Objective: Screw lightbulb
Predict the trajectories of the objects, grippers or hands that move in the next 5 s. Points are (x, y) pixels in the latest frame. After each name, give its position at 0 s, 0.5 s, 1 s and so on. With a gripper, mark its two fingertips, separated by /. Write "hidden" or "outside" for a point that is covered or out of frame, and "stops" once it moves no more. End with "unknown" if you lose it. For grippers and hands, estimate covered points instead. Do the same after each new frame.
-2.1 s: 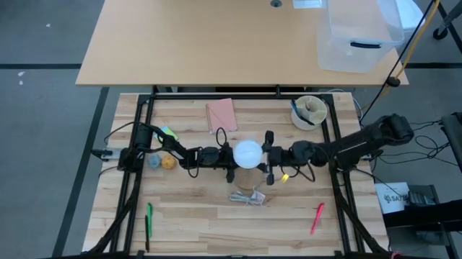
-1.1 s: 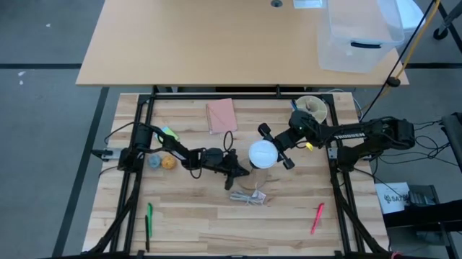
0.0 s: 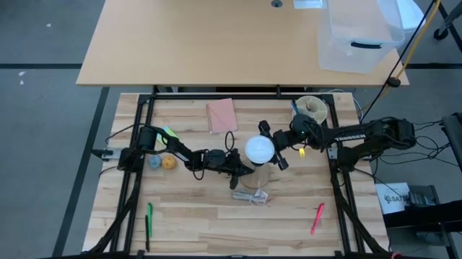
robot's left gripper: (250, 174)/(250, 174) (250, 174)/(250, 174) (250, 174)/(250, 174) (250, 173)/(250, 173) (250, 169)/(250, 169) (250, 169)/(250, 169) (250, 173)/(250, 173) (249, 181)/(249, 181) (247, 184)/(247, 184) (249, 180)/(249, 180) (255, 174)/(255, 174)
robot's right gripper: (253, 160)/(248, 147) (262, 157)/(258, 142) (276, 153)/(274, 138) (272, 158)/(274, 145) (257, 160)/(262, 146) (249, 159)/(253, 150) (250, 162)/(252, 155) (251, 167)/(249, 159) (259, 166)/(255, 159) (260, 168)/(255, 161) (258, 164)/(253, 157)

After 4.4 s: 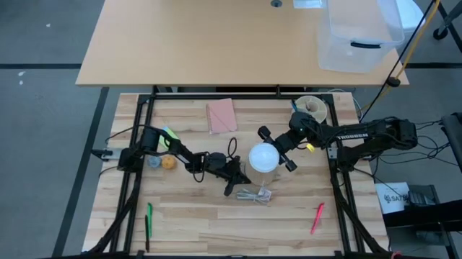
white light bulb: (263, 158) (262, 155) (261, 153) (260, 151) (259, 149) (258, 149) (259, 149) (260, 149) (260, 147) stops
wooden lamp base with socket: (260, 170) (261, 169) (262, 168) (264, 165) (266, 163) (265, 163) (264, 164) (261, 165) stops
bundled white power cord: (253, 195) (254, 195) (254, 194) (256, 193) (262, 189) (269, 185) stops
robot's left gripper: (249, 180)/(249, 180) (254, 175)/(254, 175) (255, 174)/(255, 174) (262, 163)/(262, 164) (267, 156)/(268, 164) (264, 158)/(266, 164) (263, 151)/(264, 156) (264, 157)/(265, 168) (263, 155)/(264, 160) (260, 160)/(260, 162) (256, 168)/(256, 170)
robot's right gripper: (260, 168)/(255, 161) (258, 164)/(253, 158) (257, 160)/(253, 154) (257, 158)/(252, 152) (256, 157)/(252, 150) (256, 157)/(252, 150) (256, 157)/(252, 150) (256, 157)/(252, 150) (256, 156)/(252, 149) (255, 154)/(251, 147) (258, 156)/(254, 149)

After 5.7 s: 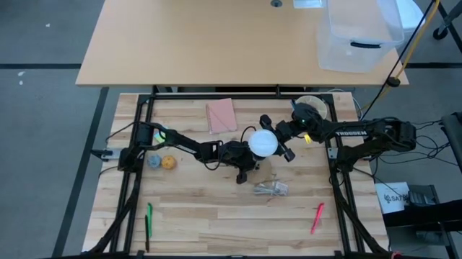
robot's right gripper: (259, 155)/(252, 144) (261, 152)/(254, 139) (272, 150)/(268, 136) (289, 141)/(289, 129) (285, 155)/(284, 144) (273, 161)/(274, 150) (259, 155)/(263, 145) (255, 150)/(259, 143) (254, 153)/(256, 145) (253, 157)/(252, 149) (260, 159)/(257, 152)

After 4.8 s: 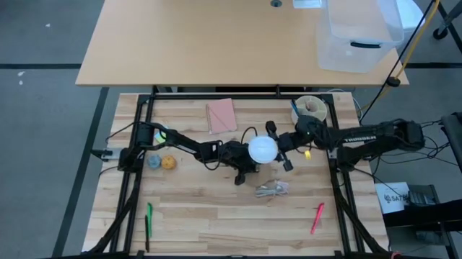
robot's right gripper: (258, 160)/(255, 153) (262, 162)/(257, 155) (258, 162)/(251, 152) (263, 161)/(255, 147) (263, 157)/(257, 145) (262, 157)/(256, 142) (264, 155)/(258, 140) (264, 156)/(258, 142) (265, 159)/(259, 144) (278, 148)/(276, 132) (278, 153)/(278, 137)

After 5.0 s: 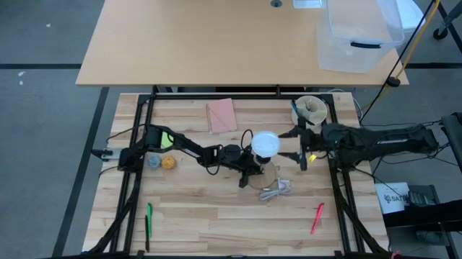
robot's left gripper: (260, 173)/(260, 174) (261, 167)/(262, 169) (261, 164)/(262, 166) (261, 163)/(262, 165) (261, 165)/(261, 167) (261, 169)/(261, 171) stops
robot's right gripper: (278, 153)/(278, 137) (269, 156)/(273, 141) (258, 151)/(268, 139) (260, 146)/(264, 141) (259, 149)/(263, 143) (259, 152)/(261, 145) (260, 155)/(259, 149) (262, 150)/(261, 147) (272, 159)/(268, 148) (261, 158)/(260, 144) (252, 153)/(252, 143)

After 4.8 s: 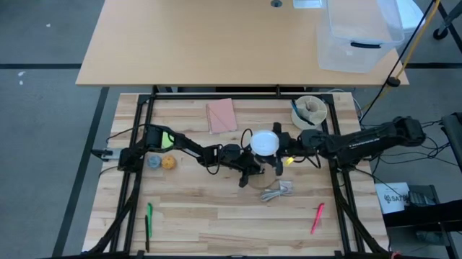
white light bulb: (264, 144) (264, 145) (268, 150) (271, 155) (266, 158) stops
wooden lamp base with socket: (261, 171) (261, 172) (260, 174) (259, 176) stops
robot's left gripper: (261, 172)/(261, 174) (261, 173)/(261, 174) (260, 178)/(259, 179) (259, 181)/(258, 182) stops
robot's right gripper: (253, 155)/(253, 142) (252, 154)/(252, 147) (256, 162)/(254, 154) (260, 166)/(256, 160) (258, 172)/(252, 165) (256, 170)/(249, 160) (259, 170)/(252, 161) (259, 170)/(252, 160) (258, 169)/(252, 161) (260, 169)/(254, 161) (258, 172)/(249, 156)

